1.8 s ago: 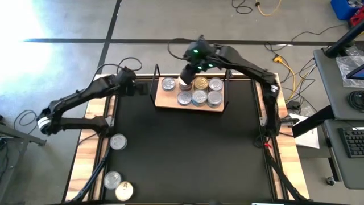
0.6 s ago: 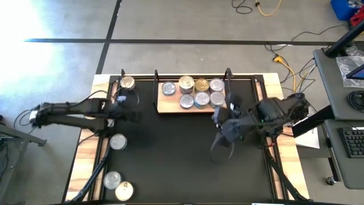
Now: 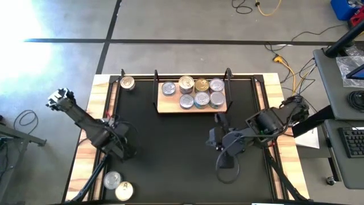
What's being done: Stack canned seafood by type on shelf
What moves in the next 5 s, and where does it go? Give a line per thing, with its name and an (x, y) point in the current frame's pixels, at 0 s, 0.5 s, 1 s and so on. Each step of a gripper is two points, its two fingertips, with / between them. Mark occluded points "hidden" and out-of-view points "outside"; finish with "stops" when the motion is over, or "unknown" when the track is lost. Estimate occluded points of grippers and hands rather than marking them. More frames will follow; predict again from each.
silver-lidded can with blue label: hidden hidden hidden hidden hidden (206, 156) (207, 156) (206, 156) (202, 156) (197, 156) (196, 156)
left gripper: (125, 158)/(135, 150) (121, 155)/(131, 145) (119, 155)/(128, 143) (117, 153)/(125, 141) (146, 164)/(151, 152) (167, 179)/(170, 166) (155, 188)/(161, 177) (139, 190)/(146, 182) (139, 190)/(146, 182) (138, 190)/(147, 182) (144, 188)/(152, 176)
right gripper: (205, 144)/(206, 142) (187, 163)/(187, 160) (168, 167)/(168, 164) (176, 165)/(176, 162) (193, 163)/(193, 157) (204, 165)/(203, 154) (218, 165)/(216, 151) (215, 164)/(214, 152) (210, 163)/(209, 152) (204, 161)/(204, 152) (205, 160)/(205, 151)

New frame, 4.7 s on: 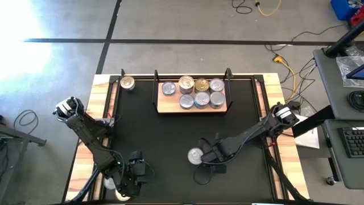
left gripper: (138, 190)/(147, 182) (148, 186)/(155, 172) (158, 182)/(164, 162) (179, 173)/(177, 155) (188, 171)/(185, 157) (185, 173)/(182, 157) (179, 175)/(174, 156) (167, 180)/(165, 161) (175, 166)/(176, 148) (191, 164)/(191, 146) (196, 164)/(196, 147)
right gripper: (202, 161)/(201, 151) (207, 160)/(207, 150) (213, 160)/(212, 149) (213, 160)/(212, 147) (209, 162)/(208, 147) (207, 163)/(206, 147) (206, 163)/(205, 147) (204, 164)/(203, 148) (190, 166)/(192, 149) stops

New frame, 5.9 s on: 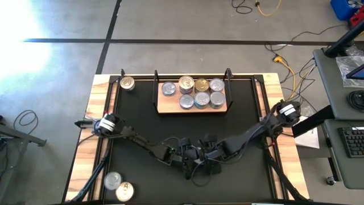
silver-lidded can with blue label: hidden (181, 130) (174, 104) (169, 78) (169, 82) (170, 86) stops
left gripper: (199, 163)/(199, 148) (187, 143)/(186, 126) (178, 112)/(179, 97) (172, 87)/(174, 72) (172, 90)/(175, 76) (173, 93)/(176, 79) stops
right gripper: (189, 165)/(189, 149) (206, 147)/(206, 133) (195, 111)/(195, 102) (178, 78)/(178, 73) (176, 70)/(176, 68) (176, 77)/(176, 75) (175, 80)/(175, 77) (174, 78)/(174, 75) (173, 80)/(173, 77) (170, 83)/(170, 79) (168, 84)/(168, 80)

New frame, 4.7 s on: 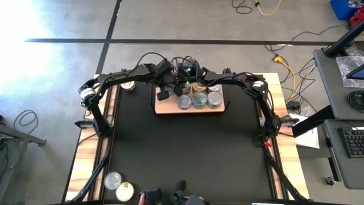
left gripper: (172, 94)/(175, 79) (172, 94)/(175, 79) (172, 94)/(175, 79) (172, 94)/(175, 79) (173, 94)/(175, 78) (173, 94)/(176, 75) (161, 101)/(165, 83) (141, 137)/(148, 123) (124, 180)/(137, 168) (119, 197)/(134, 186) (120, 197)/(133, 186)
right gripper: (168, 84)/(168, 80) (168, 84)/(168, 80) (168, 85)/(168, 81) (164, 93)/(164, 88) (161, 96)/(161, 91) (159, 96)/(159, 91) (163, 93)/(163, 89) (169, 100)/(169, 97) (180, 134)/(180, 131) (197, 170)/(197, 167) (195, 169)/(195, 166)

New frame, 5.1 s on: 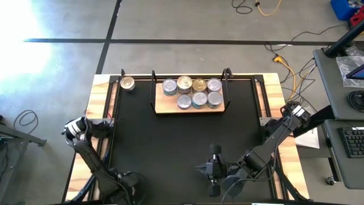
pale gold pull-tab can: hidden (152, 180) (164, 174) (166, 173) (166, 173) (166, 173) (168, 173) (168, 174) (168, 175) (168, 175) (165, 156)
left gripper: (120, 198)/(133, 186) (146, 190)/(156, 175) (152, 190)/(160, 172) (152, 192)/(160, 174) (152, 193)/(159, 176) (156, 191)/(161, 174) (164, 188)/(165, 168) (170, 184)/(173, 165) (170, 183)/(173, 166) (169, 183)/(173, 167) (167, 163)/(171, 148)
right gripper: (195, 169)/(195, 166) (195, 169)/(195, 166) (197, 175)/(197, 172) (188, 176)/(187, 169) (178, 176)/(176, 165) (172, 177)/(169, 164) (170, 179)/(166, 165) (169, 180)/(165, 166) (169, 180)/(165, 166) (169, 180)/(165, 166) (170, 162)/(167, 149)

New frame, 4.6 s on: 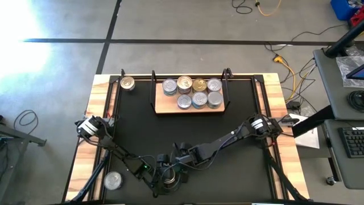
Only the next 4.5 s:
pale gold pull-tab can: (168, 175) (165, 153) (162, 131) (162, 111) (165, 101) (167, 97) (169, 101) stops
left gripper: (169, 183)/(173, 167) (167, 160)/(170, 145) (164, 138)/(167, 123) (165, 118)/(167, 103) (168, 108)/(171, 93) (171, 105)/(173, 90) (172, 108)/(175, 93) stops
right gripper: (169, 180)/(165, 166) (170, 159)/(167, 146) (170, 137)/(169, 127) (171, 115)/(171, 106) (171, 105)/(171, 98) (172, 100)/(172, 95) (170, 101)/(170, 96) (169, 101)/(169, 96) (170, 100)/(170, 95) (172, 99)/(172, 94)

